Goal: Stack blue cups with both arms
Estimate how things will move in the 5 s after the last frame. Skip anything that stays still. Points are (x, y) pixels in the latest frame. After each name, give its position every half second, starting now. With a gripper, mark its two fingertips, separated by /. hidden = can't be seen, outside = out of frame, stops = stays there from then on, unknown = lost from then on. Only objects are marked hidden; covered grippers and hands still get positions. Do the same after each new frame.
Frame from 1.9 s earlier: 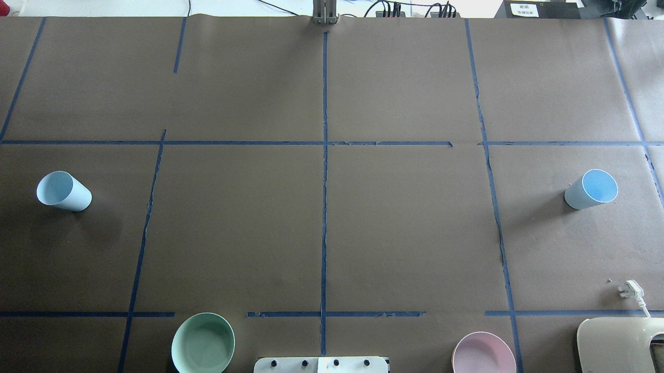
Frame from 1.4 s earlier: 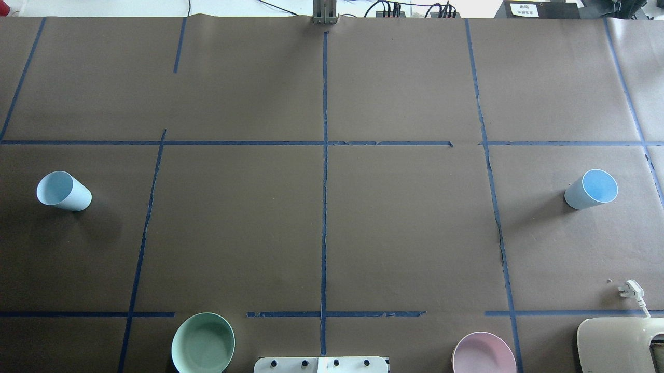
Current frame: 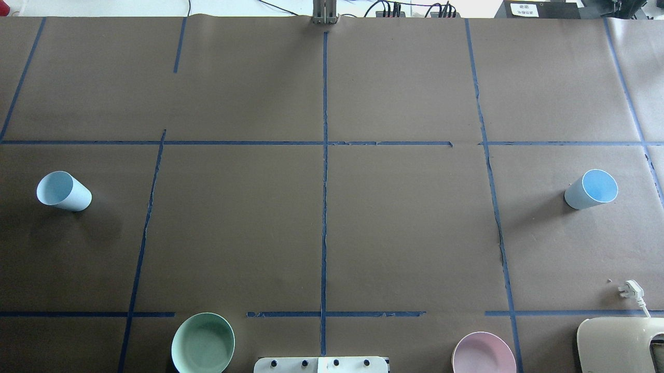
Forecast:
pale blue cup: (64, 192) (64, 192) (64, 192) (64, 192) (64, 192) (64, 192) (110, 176) (236, 171) (303, 188) (321, 199) (323, 201)
robot's left gripper: outside outside/(18, 163) (5, 187)/(45, 181) (18, 191)/(57, 185) (37, 196)/(59, 194) (55, 196)/(56, 196) (88, 175)/(89, 174) (220, 180)/(222, 179) (289, 198)/(290, 197) (307, 207)/(308, 207) (307, 209)/(308, 208)

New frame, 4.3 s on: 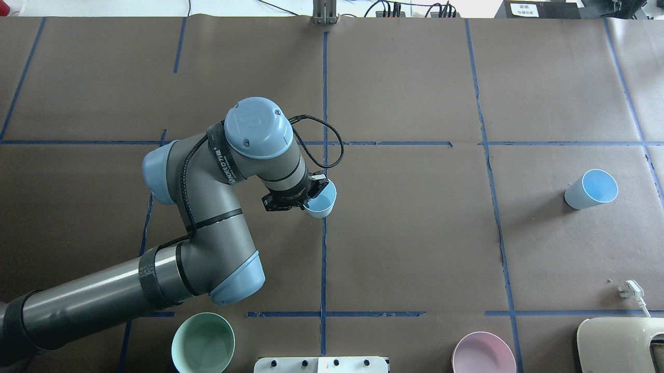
blue cup: (591, 189) (591, 189) (591, 189) (591, 189) (591, 189) (591, 189) (591, 189) (592, 189) (586, 182) (545, 150) (453, 134)
robot's left gripper: (303, 206)/(304, 205) (307, 208)/(309, 208) (299, 211)/(318, 203) (255, 199)/(297, 179) (204, 186)/(250, 166) (156, 171)/(206, 154) (137, 167)/(188, 150) (123, 172)/(175, 156) (103, 176)/(155, 161) (40, 167)/(95, 162) outside/(43, 165)
robot's right gripper: outside outside outside (662, 154)/outside (620, 165)/(658, 167) (602, 176)/(638, 180) (594, 187)/(630, 190) (603, 191)/(616, 192) (599, 184)/(600, 184) (562, 153)/(563, 154) (471, 140)/(472, 141)

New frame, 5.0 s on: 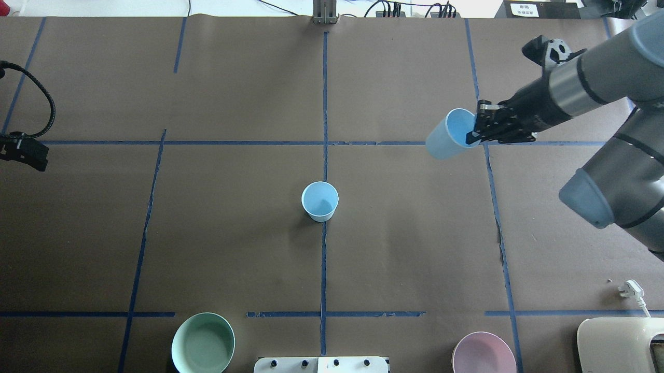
blue cup: (453, 134) (383, 161) (334, 179) (322, 189) (319, 196) stops
robot's left gripper: outside/(43, 165) outside/(29, 161) outside outside outside outside outside outside outside outside outside
robot's right gripper: (471, 140)/(472, 141) (389, 171)/(391, 171) (344, 190)/(346, 190) (337, 186)/(339, 186) (328, 184)/(343, 188) (323, 174)/(365, 185) (387, 153)/(435, 160) (500, 142)/(548, 139) (630, 127)/outside outside outside

